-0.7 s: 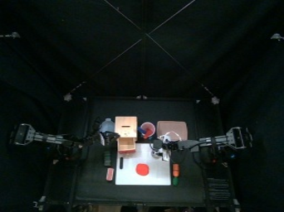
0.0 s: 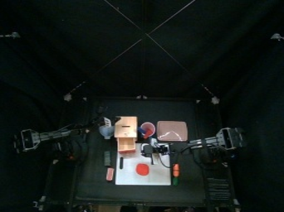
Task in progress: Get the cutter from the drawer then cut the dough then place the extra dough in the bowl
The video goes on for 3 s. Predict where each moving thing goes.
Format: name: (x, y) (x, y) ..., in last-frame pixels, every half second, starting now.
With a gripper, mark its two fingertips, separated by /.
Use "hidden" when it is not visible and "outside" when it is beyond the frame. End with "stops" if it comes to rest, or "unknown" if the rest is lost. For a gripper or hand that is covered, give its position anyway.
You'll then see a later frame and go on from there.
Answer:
wooden drawer with red front: (126, 145) (126, 145) (126, 145) (126, 144) (126, 141) (126, 138) (126, 135)
left gripper: (121, 119)/(120, 117) (124, 115)/(123, 113) stops
right gripper: (154, 163)/(153, 145) (141, 167)/(139, 149) (133, 168)/(132, 149) (131, 166)/(130, 148) (129, 162)/(129, 144) (128, 158)/(128, 140) (127, 154)/(128, 137)

